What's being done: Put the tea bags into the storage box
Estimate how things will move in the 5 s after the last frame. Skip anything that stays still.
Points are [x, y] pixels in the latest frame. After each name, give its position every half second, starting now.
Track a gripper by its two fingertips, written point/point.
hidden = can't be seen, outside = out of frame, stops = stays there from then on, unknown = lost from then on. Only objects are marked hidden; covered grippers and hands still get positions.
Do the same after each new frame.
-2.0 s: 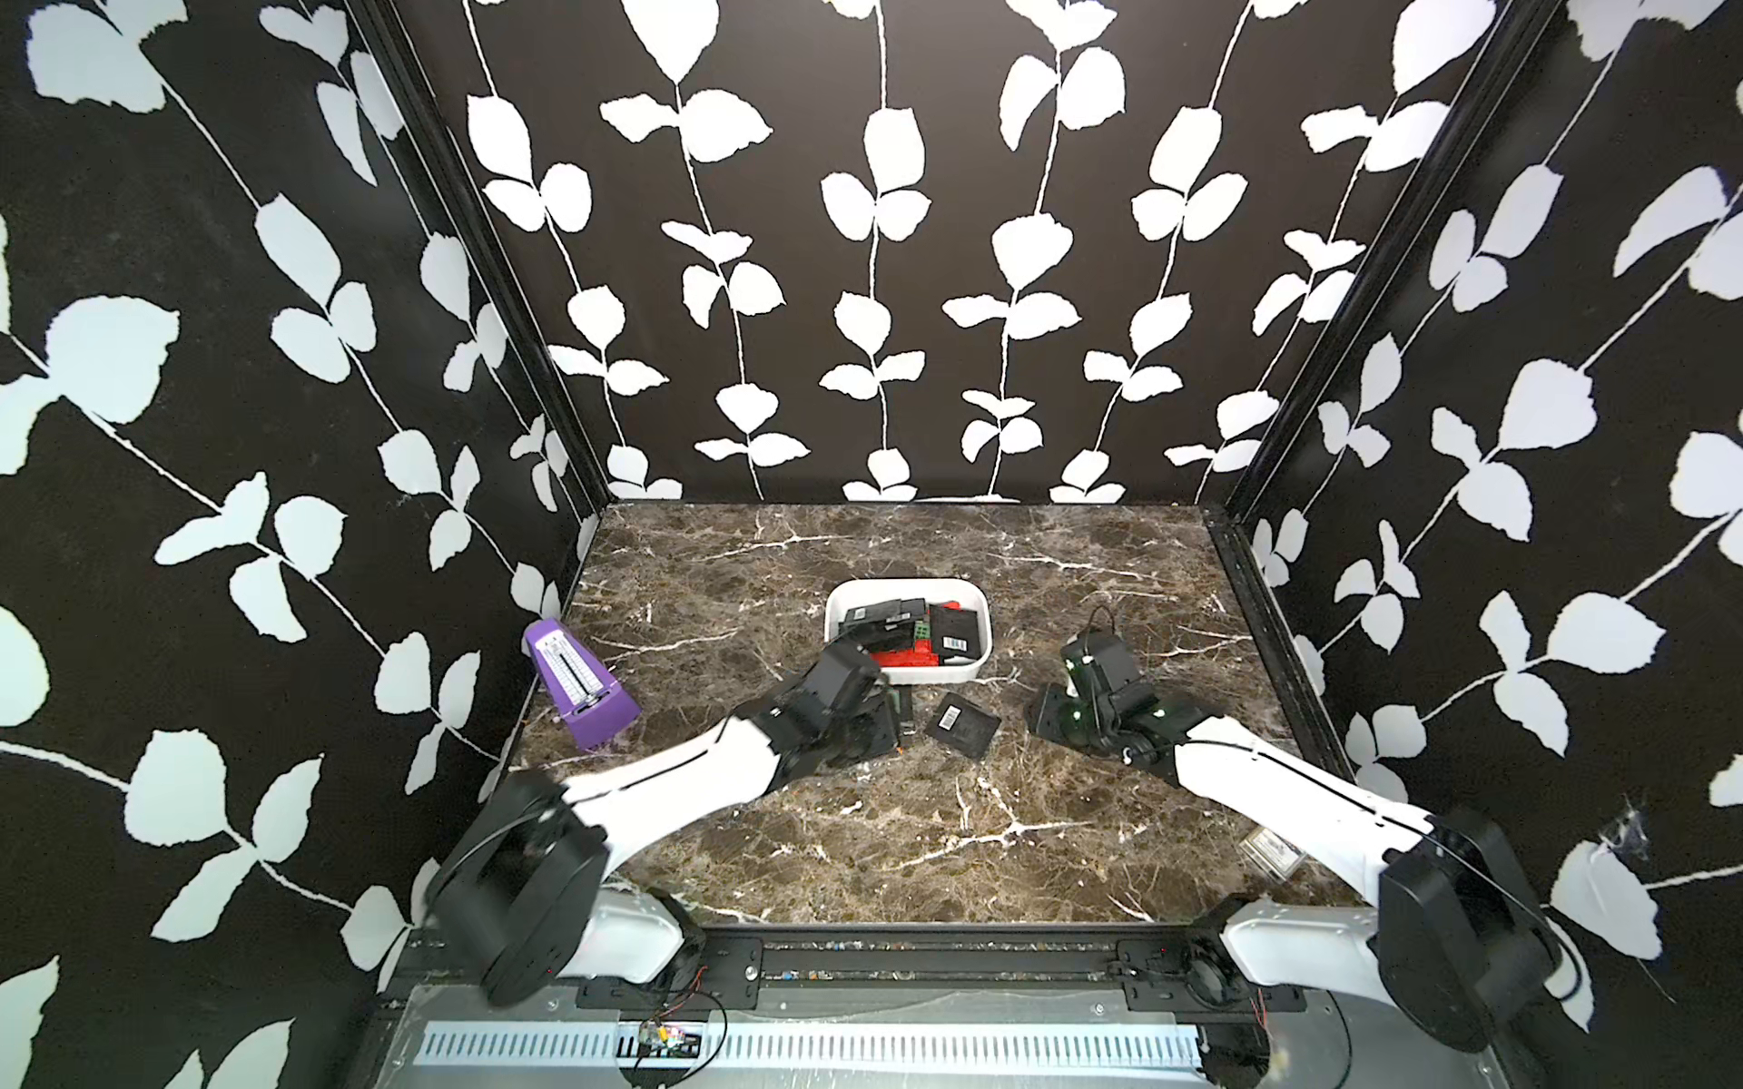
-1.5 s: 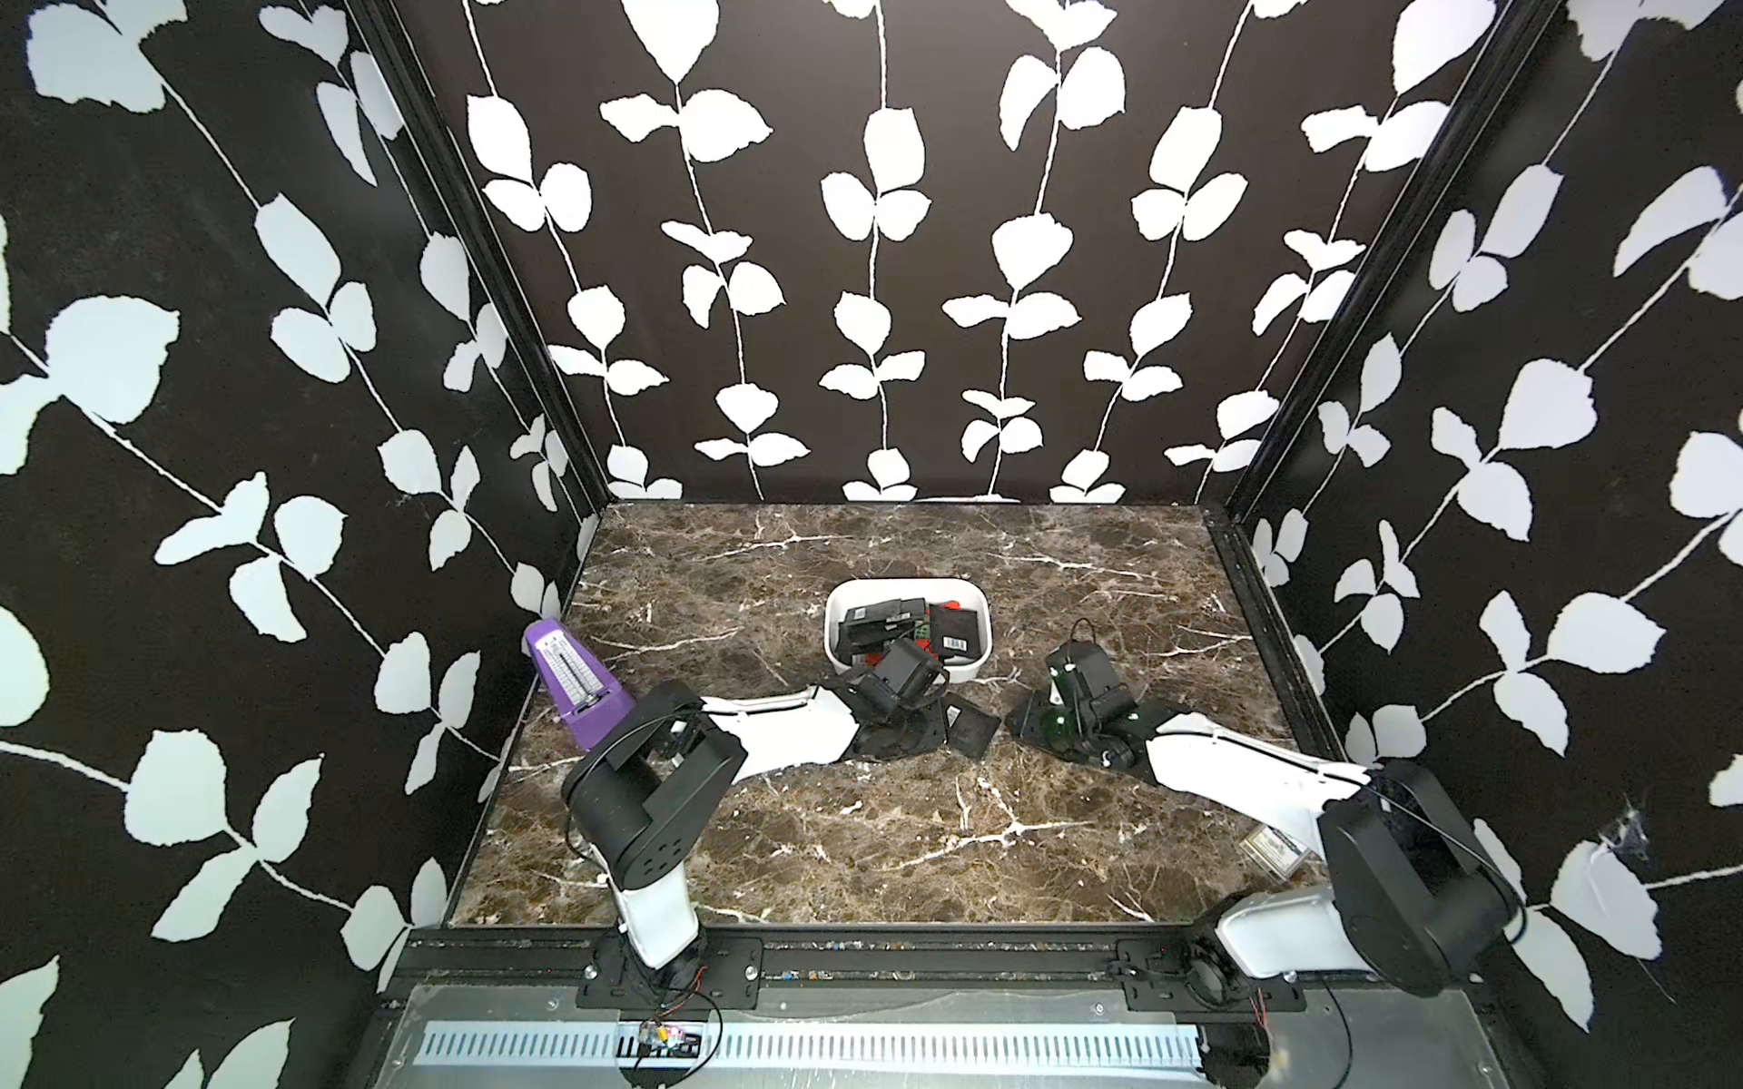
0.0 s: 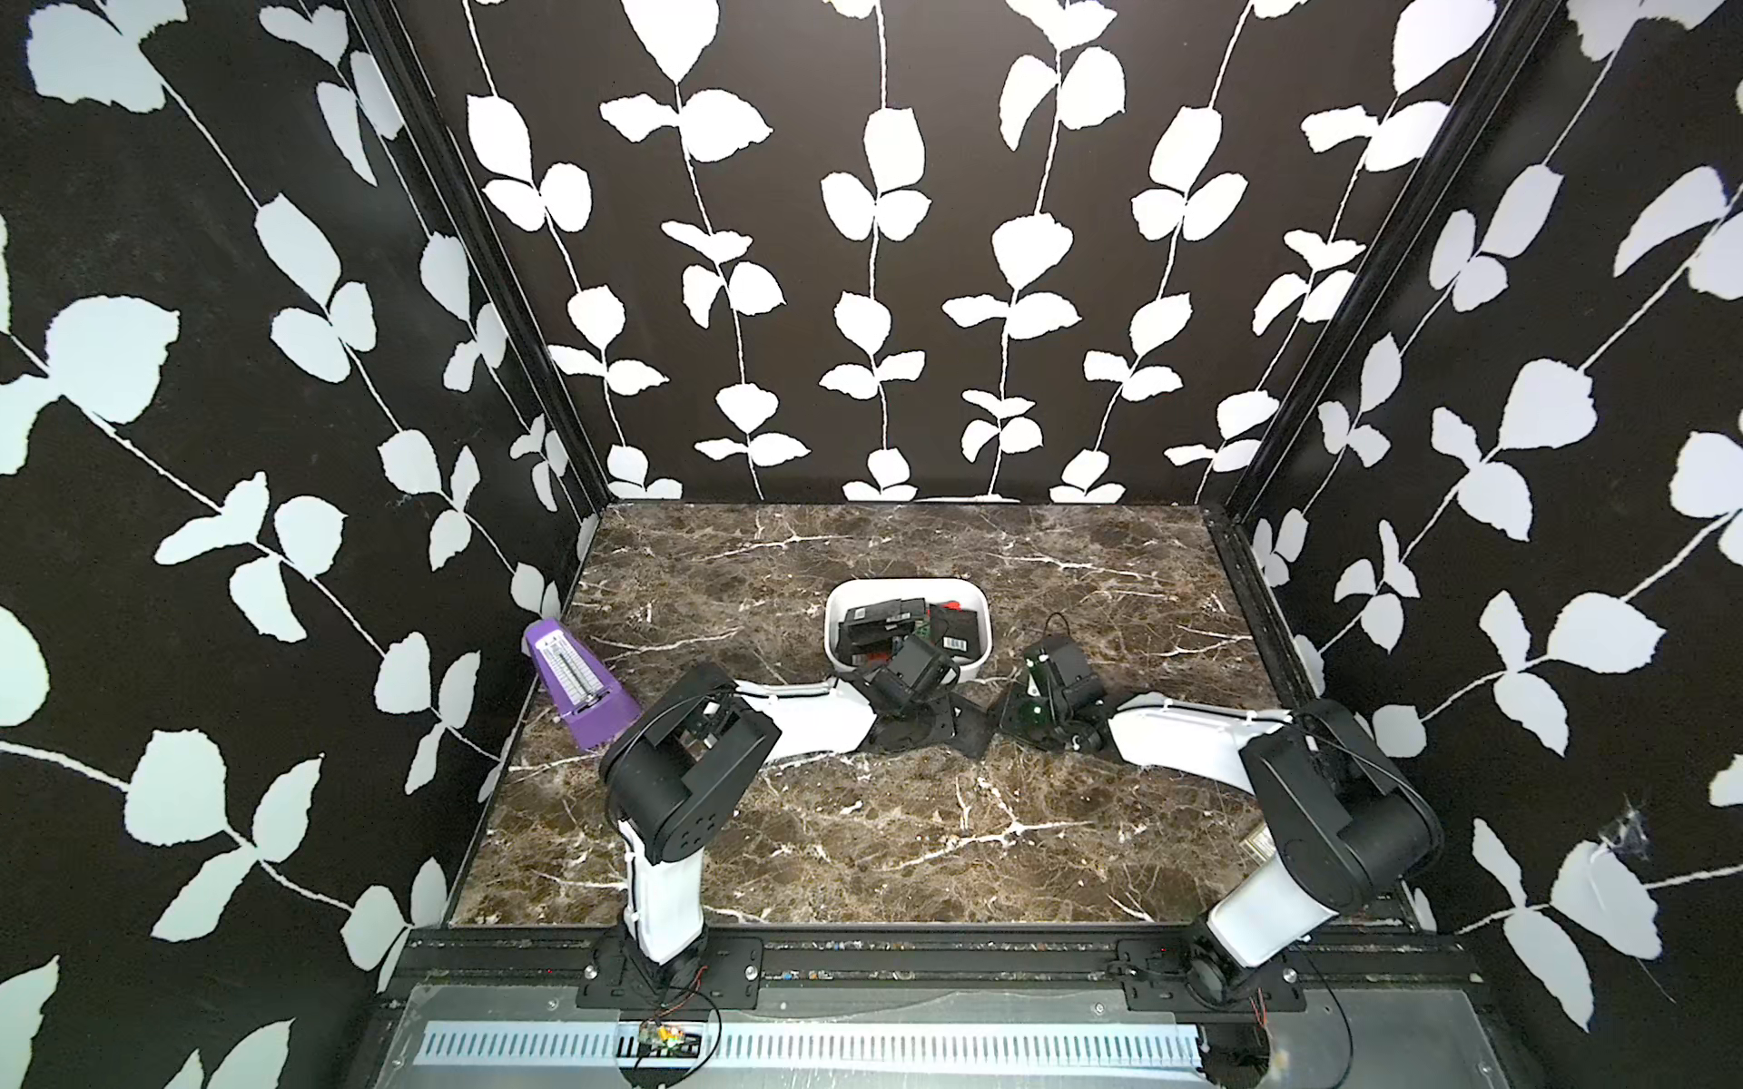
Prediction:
black tea bag: [967, 727] [967, 726] [967, 725] [978, 716] [971, 660] [949, 617] [940, 629] stops
robot's left gripper: [943, 726]/[943, 726] [940, 729]/[940, 729] [940, 729]/[940, 729] [928, 723]/[928, 723] [844, 731]/[861, 727] [821, 739]/[840, 733] [830, 738]/[849, 730] [839, 734]/[857, 725] [845, 732]/[860, 724] [856, 722]/[863, 718] [858, 721]/[859, 721]
robot's right gripper: [987, 712]/[1005, 721] [979, 707]/[994, 715] [973, 709]/[980, 713] [993, 702]/[993, 702] [984, 614]/[984, 614] [950, 588]/[954, 590] [975, 605]/[992, 612] [960, 704]/[974, 708] [952, 703]/[963, 708] stops

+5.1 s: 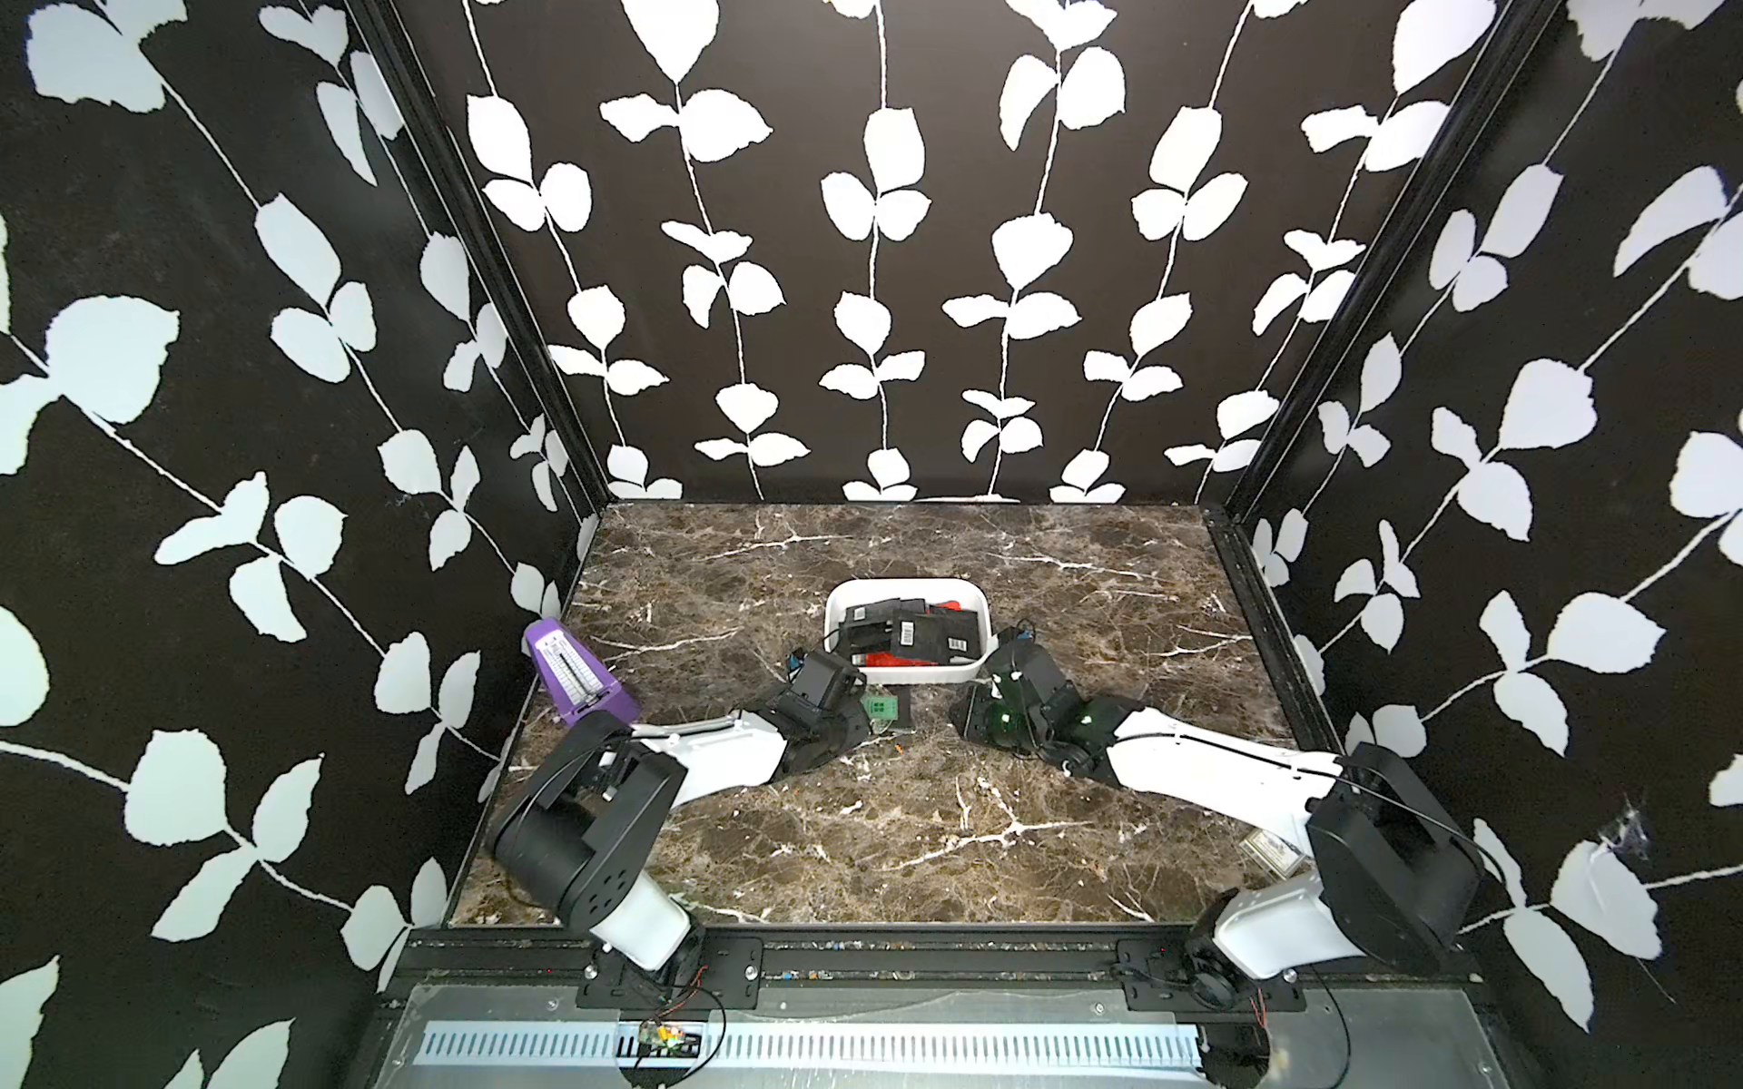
green tea bag: [880, 708] hidden hidden hidden [934, 623] [938, 628] [951, 629] stops
robot's left gripper: [855, 725]/[855, 725] [820, 723]/[820, 723] [868, 627]/[868, 627] [925, 591]/[926, 591] [918, 616]/[919, 616] [903, 619]/[907, 617] [868, 597]/[905, 588] [750, 597]/[826, 597] [675, 628]/[751, 630] [641, 658]/[710, 651] [664, 644]/[731, 643]
robot's right gripper: [950, 712]/[960, 715] [960, 708]/[971, 712] [988, 714]/[999, 718] [1012, 720]/[1024, 724] [1019, 727]/[1031, 732] [1018, 728]/[1032, 733] [1028, 731]/[1048, 737] [1049, 680]/[1116, 696] [1084, 645]/[1163, 633] [1156, 645]/[1231, 653] [1138, 652]/[1207, 660]

